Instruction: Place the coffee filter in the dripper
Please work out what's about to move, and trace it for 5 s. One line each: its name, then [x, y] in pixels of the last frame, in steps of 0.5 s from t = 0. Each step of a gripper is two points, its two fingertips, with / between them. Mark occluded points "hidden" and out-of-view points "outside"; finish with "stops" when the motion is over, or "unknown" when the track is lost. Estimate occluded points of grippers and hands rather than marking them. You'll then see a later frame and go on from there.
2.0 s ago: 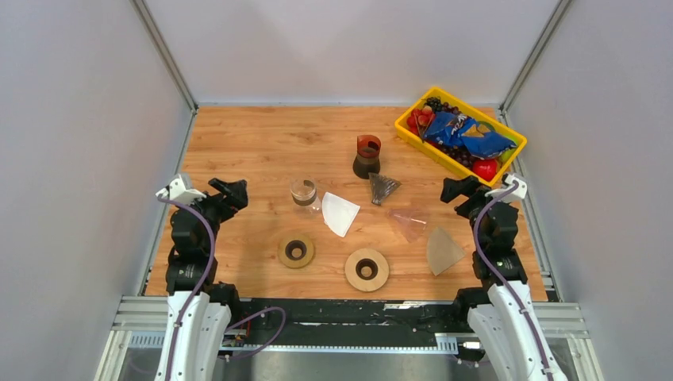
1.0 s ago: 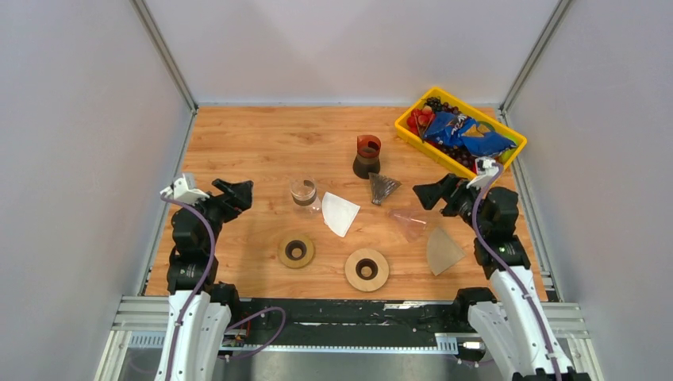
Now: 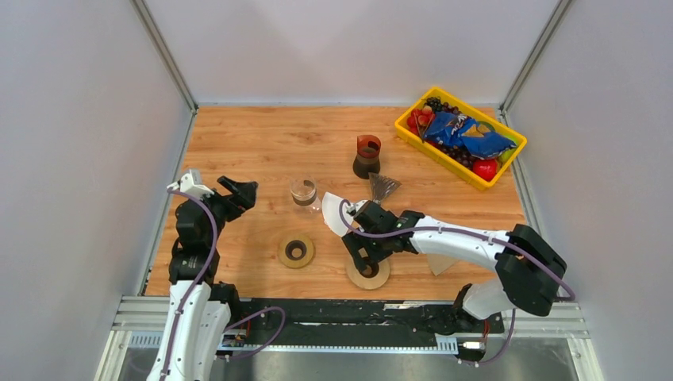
large light wooden ring: [367, 269] [367, 269] [367, 269] [365, 268] [341, 238] [303, 183] stops
robot's right gripper: [358, 265]/[382, 250] [366, 265]/[391, 251] [372, 266]/[392, 256] [372, 263]/[382, 259] [351, 235]/[361, 230] [312, 177]/[323, 174] [312, 178]/[322, 175] [309, 177]/[323, 172] [305, 172]/[331, 163] [381, 162]/[413, 164] [410, 200]/[438, 210]

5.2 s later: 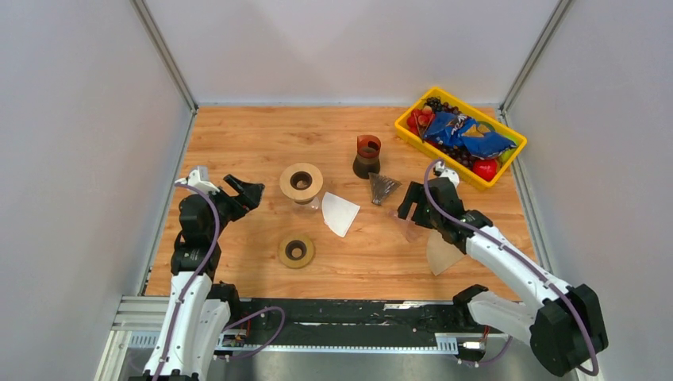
clear pink cone dripper: [408, 222] [410, 220] [417, 214] [379, 207] [347, 214] [340, 223] [339, 225] [337, 219] [326, 198] [308, 171] [300, 160]
robot's left gripper: [241, 196]/[261, 185] [242, 196]/[261, 184] [241, 195]/[261, 184] [258, 185]/[275, 179] [306, 183]/[325, 184] [327, 205]/[350, 209] [330, 213]/[343, 216] [335, 213]/[335, 213] [318, 189]/[319, 189] [284, 161]/[285, 161] [284, 158]/[284, 157]
robot's right gripper: [399, 209]/[423, 216] [400, 213]/[403, 214] [407, 211]/[408, 211] [373, 208]/[373, 207] [353, 238]/[352, 238] [353, 237]/[353, 236] [354, 236]/[354, 235] [362, 245]/[342, 219] [348, 196]/[365, 156] [371, 131]/[405, 122] [369, 134]/[402, 127]

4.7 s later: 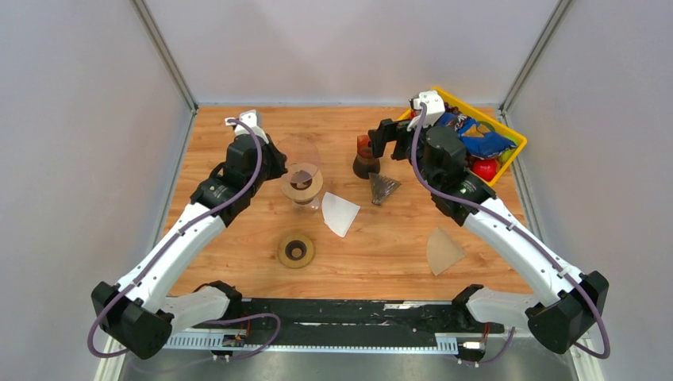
robot's left gripper: [282, 156]/[283, 156] [287, 160]/[288, 160] [288, 161]/[289, 161] [289, 162]/[290, 162] [288, 169]/[288, 169] [290, 169]/[291, 169] [291, 168]/[292, 168] [289, 168]/[290, 168] [291, 166]/[291, 166] [292, 164]/[292, 164] [290, 160]/[291, 160]
robot's right gripper: [371, 131]/[404, 124] [364, 137]/[396, 130] [339, 147]/[365, 136] [315, 153]/[338, 142] [310, 156]/[332, 143] [303, 164]/[320, 154] [307, 161]/[310, 159] [306, 158]/[308, 158] [309, 158]/[311, 158] [310, 156]/[311, 155] [307, 151]/[309, 150]

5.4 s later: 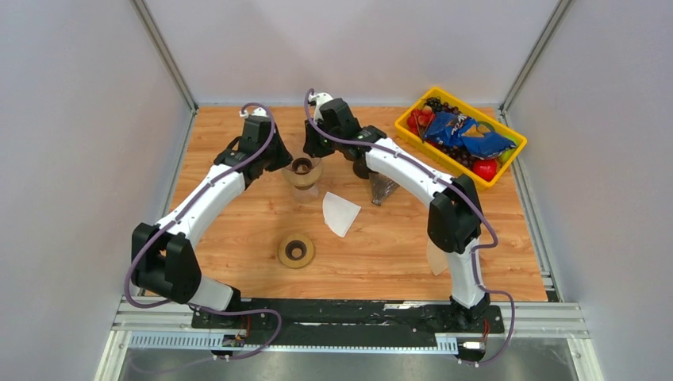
robot's left gripper: [289, 160]/[291, 159] [282, 166]/[291, 163] [272, 157]/[295, 149] [253, 154]/[281, 144] [237, 202]/[262, 190] [232, 214]/[256, 200] [232, 216]/[257, 202] [230, 217]/[254, 202] [228, 217]/[253, 203] [257, 207]/[279, 202] [296, 198]/[311, 207]
robot's right gripper: [306, 151]/[310, 149] [301, 161]/[313, 157] [300, 156]/[322, 148] [316, 141]/[345, 129] [356, 194]/[385, 183] [343, 217]/[369, 208] [342, 212]/[366, 206] [348, 210]/[361, 206] [353, 210]/[353, 210] [344, 206]/[344, 206] [349, 197]/[349, 197]

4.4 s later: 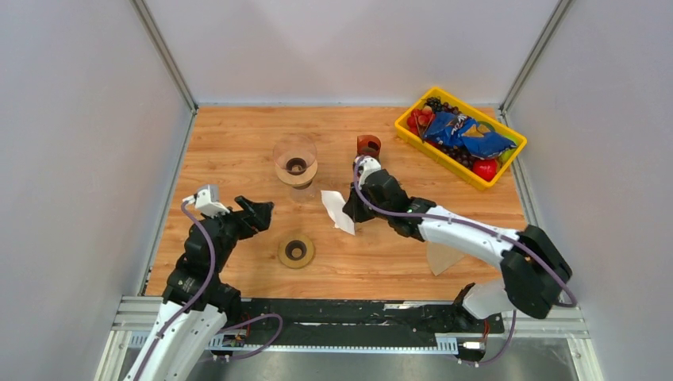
white paper coffee filter: [339, 212] [337, 208] [335, 205] [334, 207] [336, 209] [339, 208] [338, 208] [338, 207] [337, 206] [334, 206] [326, 202]
robot's left gripper: [248, 210]/[271, 202] [293, 197]/[309, 205] [309, 202]/[323, 213] [313, 197]/[327, 209] [324, 192]/[335, 205] [329, 190]/[339, 203] [326, 186]/[339, 198] [327, 189]/[341, 196] [330, 190]/[337, 194] [331, 194]/[332, 194] [325, 191]/[325, 191]
robot's right gripper: [344, 208]/[344, 208] [349, 198]/[349, 198] [345, 201]/[345, 201] [343, 202]/[343, 202] [342, 205]/[342, 205] [342, 205]/[342, 205] [342, 203]/[342, 203] [343, 202]/[343, 202] [344, 201]/[344, 201] [341, 204]/[345, 198] [339, 205]/[355, 192]

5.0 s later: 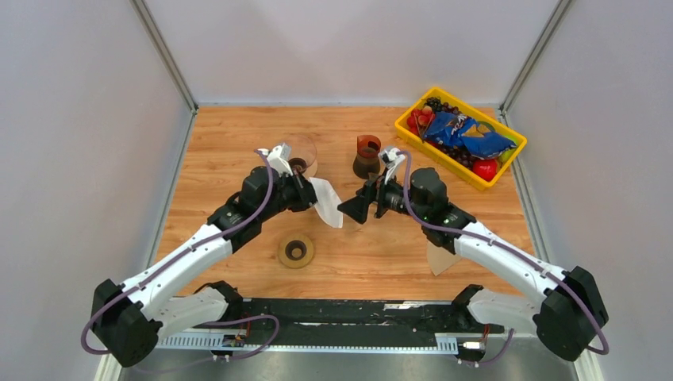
white paper coffee filter: [326, 202] [327, 208] [329, 212] [329, 214] [331, 216] [333, 215] [334, 214] stops
robot's left gripper: [325, 192]/[325, 192] [328, 202]/[328, 202] [328, 203]/[328, 203] [328, 203]/[328, 203] [330, 205]/[330, 205] [332, 202]/[332, 202] [333, 203]/[333, 203] [334, 205]/[334, 205] [334, 206]/[334, 206] [336, 205]/[336, 205] [328, 212]/[328, 212]
robot's right gripper: [338, 206]/[355, 192] [322, 222]/[344, 200] [331, 212]/[358, 194] [337, 211]/[366, 196] [336, 214]/[365, 202] [336, 223]/[364, 207] [342, 216]/[371, 204] [338, 215]/[364, 205] [341, 208]/[353, 204] [345, 204]/[346, 203] [347, 201]/[347, 201]

